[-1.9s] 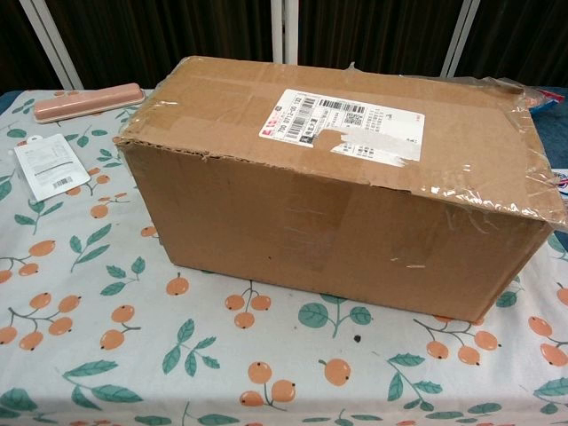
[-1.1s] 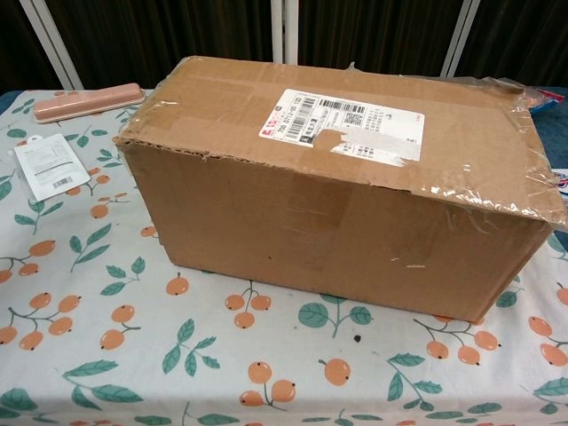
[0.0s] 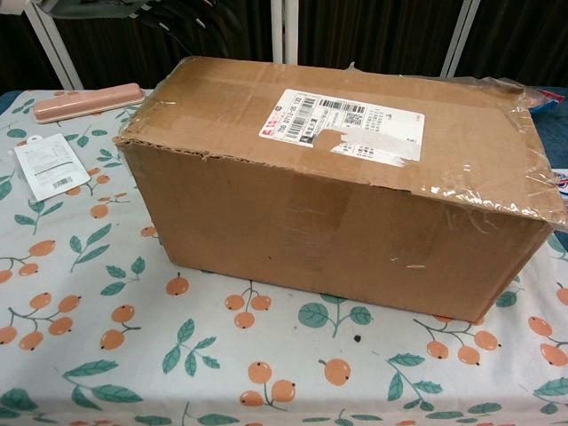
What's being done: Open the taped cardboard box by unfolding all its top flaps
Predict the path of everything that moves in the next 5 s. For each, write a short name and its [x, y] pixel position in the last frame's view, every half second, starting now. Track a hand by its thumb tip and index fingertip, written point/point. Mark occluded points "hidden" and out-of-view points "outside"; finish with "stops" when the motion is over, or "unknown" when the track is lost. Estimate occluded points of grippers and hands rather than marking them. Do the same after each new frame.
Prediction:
brown cardboard box: [339, 181] [339, 174] [337, 169] [335, 201] [335, 199] [335, 199] [335, 199] [335, 197] [338, 184] [339, 181] [337, 191]
left robot hand: [195, 59]/[227, 55] [200, 32]/[238, 25] outside outside outside outside outside outside outside outside outside
right robot hand: outside outside outside outside outside [470, 149]/[393, 22] [421, 179]/[345, 69] [425, 149]/[358, 34] outside outside outside

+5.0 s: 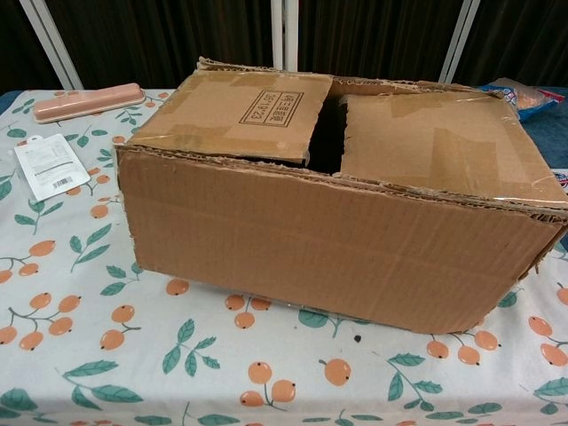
brown cardboard box: [337, 191] [337, 191] [337, 191] [337, 191] [351, 191] [358, 190] [359, 190] [359, 191] [359, 191] [356, 190] [342, 184]
right robot hand: outside [426, 55]/[380, 119] [387, 94]/[329, 135] [375, 106]/[330, 151] [393, 59]/[362, 115] outside outside outside [437, 130]/[364, 0] [360, 137]/[279, 13] [291, 91]/[228, 2]

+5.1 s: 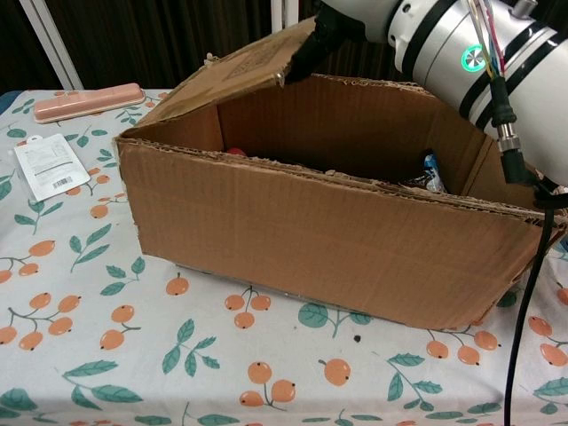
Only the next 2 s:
brown cardboard box: [339, 183] [334, 178] [327, 178] [332, 185] [337, 186]
right robot hand: [277, 82]/[217, 0] [204, 0]/[155, 0] [140, 18]/[93, 0] [156, 12]/[115, 0] outside

